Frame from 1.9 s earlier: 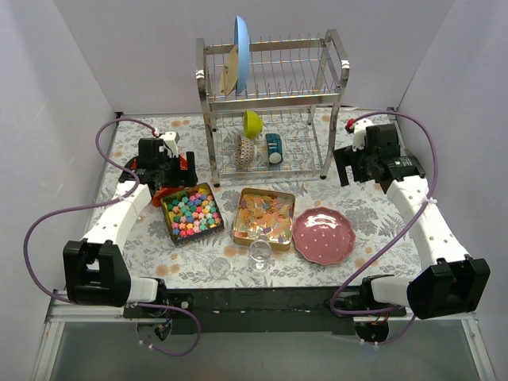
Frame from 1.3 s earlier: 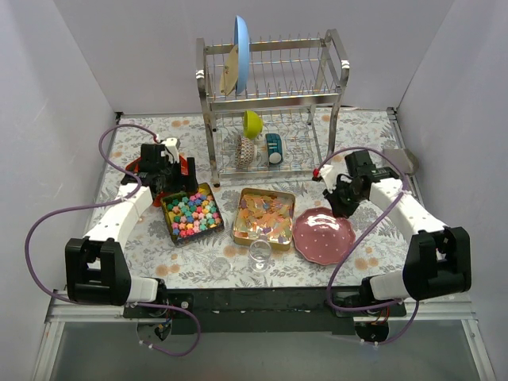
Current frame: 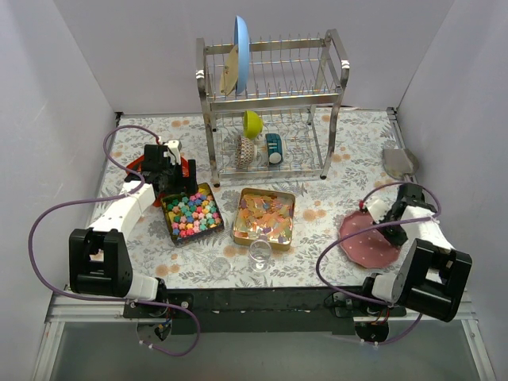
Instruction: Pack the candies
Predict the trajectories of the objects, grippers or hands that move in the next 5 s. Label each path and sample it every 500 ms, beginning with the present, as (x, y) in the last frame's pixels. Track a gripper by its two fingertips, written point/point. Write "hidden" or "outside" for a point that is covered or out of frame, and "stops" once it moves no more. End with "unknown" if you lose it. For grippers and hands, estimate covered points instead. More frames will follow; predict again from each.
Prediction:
pink dotted plate: (370, 239) (389, 244) stops
gold tin of flat gummy candies: (264, 218) (264, 218) (264, 218) (264, 218) (264, 218) (265, 218) (284, 219) (298, 217) (304, 216) (305, 216) (304, 210)
dark tin of colourful star candies: (192, 214) (192, 214) (192, 214) (192, 214) (192, 214) (201, 214) (223, 219) (237, 216) (243, 214) stops
robot's left gripper: (171, 188)/(197, 187) (173, 189)/(199, 188) (172, 194)/(198, 194) (182, 200)/(197, 206) (209, 223)/(210, 224) (226, 220)/(227, 221) (248, 225)/(249, 226) (267, 222)/(268, 223) (263, 215)/(263, 216) (230, 211)/(231, 212) (239, 194)/(240, 195)
robot's right gripper: (395, 246)/(395, 246) (415, 255)/(415, 255) (407, 241)/(407, 241) (339, 200)/(343, 192) (284, 210)/(285, 207) (282, 203)/(283, 201) (295, 201)/(295, 200) (311, 189)/(311, 189) (311, 192)/(311, 192) (294, 196)/(294, 196) (297, 186)/(297, 186)

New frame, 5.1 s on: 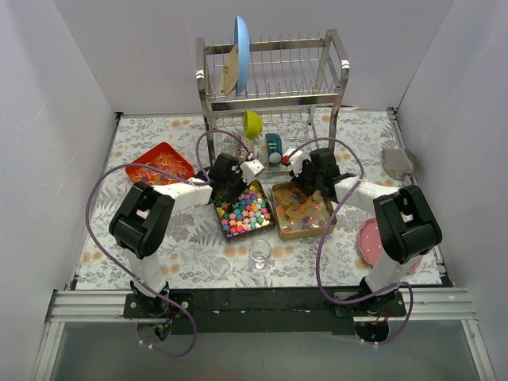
gold tin of flat gummy candies: (304, 210) (304, 210) (304, 210) (304, 210) (304, 210) (304, 210) (304, 209) (308, 209) (314, 207) (319, 206) (319, 206)
dark tin of colourful star candies: (244, 210) (244, 210) (244, 210) (244, 210) (244, 210) (244, 210) (245, 210) (251, 208) (258, 207) (264, 206) (264, 206)
red tray of lollipops: (160, 171) (160, 171) (159, 172) (159, 173) (160, 173) (166, 187) (179, 220) (197, 220) (203, 217) (209, 215) (209, 215)
robot's left gripper: (240, 193)/(241, 194) (217, 169)/(227, 180) (174, 184)/(185, 191) (171, 175)/(181, 181) (172, 179)/(180, 185) (179, 202)/(181, 204) (189, 242)/(190, 243) (205, 242)/(205, 244) (214, 222)/(215, 235) (191, 199)/(211, 220) (190, 201)/(211, 220)
robot's right gripper: (298, 185)/(298, 185) (285, 181)/(293, 171) (286, 187)/(296, 174) (290, 196)/(299, 183) (291, 197)/(301, 184) (292, 197)/(301, 184) (293, 197)/(302, 184) (298, 202)/(307, 188) (322, 181)/(336, 170) (380, 170)/(403, 167) (396, 174)/(419, 169)

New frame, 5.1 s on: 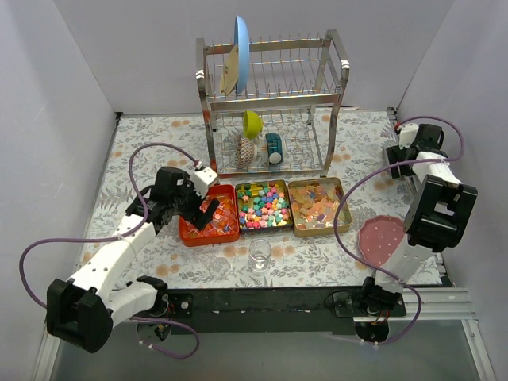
metal scoop: (402, 168) (400, 168) (395, 168) (356, 183) (317, 199) (289, 200) (266, 196) (258, 199) (253, 195) (249, 197) (248, 198)
robot's left gripper: (191, 199)/(212, 218) (192, 193)/(213, 212) (190, 189)/(210, 209) (206, 183)/(228, 200) (235, 197)/(246, 204) (238, 192)/(249, 193) (243, 199)/(249, 198) (246, 201)/(248, 199) (244, 199)/(244, 199) (239, 201)/(239, 201) (236, 203)/(236, 202)
robot's right gripper: (397, 175)/(419, 170) (399, 182)/(413, 179) (400, 182)/(405, 180) (389, 161)/(395, 158) (342, 209)/(345, 202) (309, 211)/(310, 205) (290, 200)/(290, 193) (283, 200)/(283, 193) (278, 198)/(278, 191) (279, 206)/(283, 187) (275, 208)/(279, 190)

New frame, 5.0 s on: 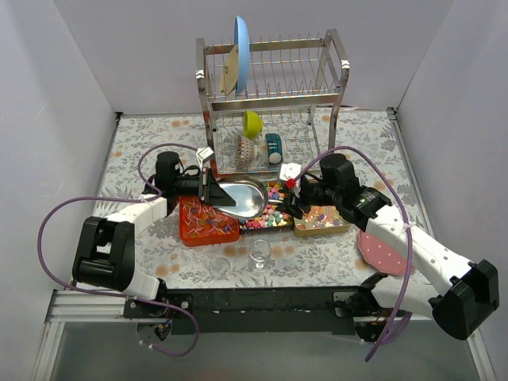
gold tin of flat gummy candies: (319, 206) (319, 206) (319, 206) (319, 206) (319, 206) (319, 206) (319, 206) (317, 205) (312, 203) stops
metal scoop: (248, 198) (248, 198) (250, 196) (269, 187) (321, 195) (344, 201) (347, 204) (338, 205) (327, 207) (324, 203) (318, 201)
robot's left gripper: (236, 203)/(236, 203) (236, 204)/(236, 204) (236, 203)/(236, 203) (229, 190)/(232, 186) (222, 198)/(230, 195) (217, 200)/(227, 197) (215, 201)/(226, 198) (216, 211)/(226, 207) (217, 214)/(227, 211) (214, 219)/(224, 216) (216, 219)/(225, 217)
robot's right gripper: (275, 207)/(279, 190) (273, 205)/(276, 193) (272, 205)/(273, 199) (296, 181)/(298, 176) (348, 200)/(349, 195) (369, 202)/(369, 196) (370, 204)/(371, 199) (359, 207)/(361, 202) (351, 217)/(353, 212) (347, 211)/(350, 207) (345, 208)/(347, 203)

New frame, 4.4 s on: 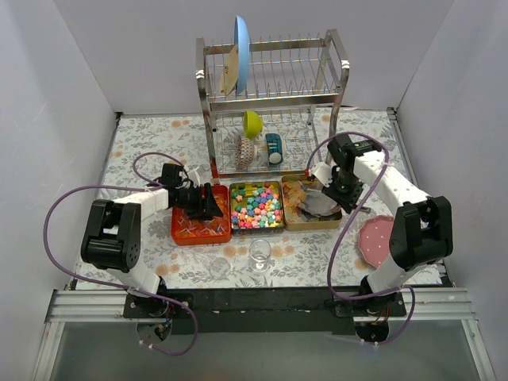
metal scoop: (325, 203) (319, 201) (314, 199) (314, 203) (310, 205) (308, 204) (306, 202) (307, 203) (308, 205) (311, 207) (312, 207)
robot's right gripper: (348, 211)/(350, 207) (345, 208)/(347, 203) (332, 210)/(334, 205) (332, 215)/(334, 211) (327, 216)/(329, 212) (323, 216)/(325, 212) (323, 216)/(326, 213) (322, 217)/(325, 214) (323, 219)/(326, 216) (318, 221)/(326, 211) (323, 218)/(326, 215)

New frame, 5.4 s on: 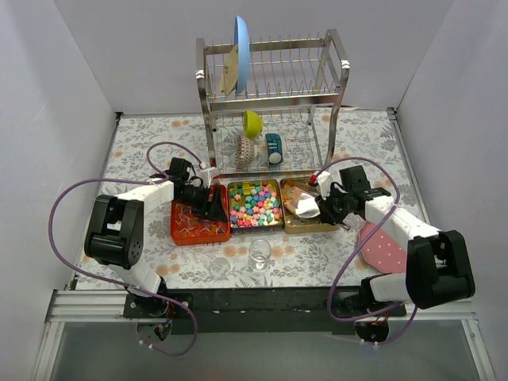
metal scoop: (313, 206) (310, 206) (310, 206) (312, 199) (311, 197) (302, 213) (298, 222) (290, 229) (286, 228) (286, 217) (277, 206)
robot's left gripper: (219, 220)/(228, 221) (218, 221)/(227, 222) (216, 220)/(226, 222) (215, 218)/(225, 220) (207, 205)/(220, 208) (192, 194)/(207, 196) (183, 197)/(199, 197) (181, 201)/(197, 201) (181, 200)/(197, 200) (182, 200)/(198, 200) (194, 207)/(196, 206)
robot's right gripper: (321, 219)/(325, 215) (321, 221)/(324, 217) (322, 221)/(325, 217) (322, 218)/(326, 213) (324, 205)/(327, 200) (324, 218)/(324, 211) (320, 227)/(319, 220) (311, 227)/(310, 220) (309, 224)/(308, 217) (309, 212)/(307, 205) (297, 195)/(295, 188)

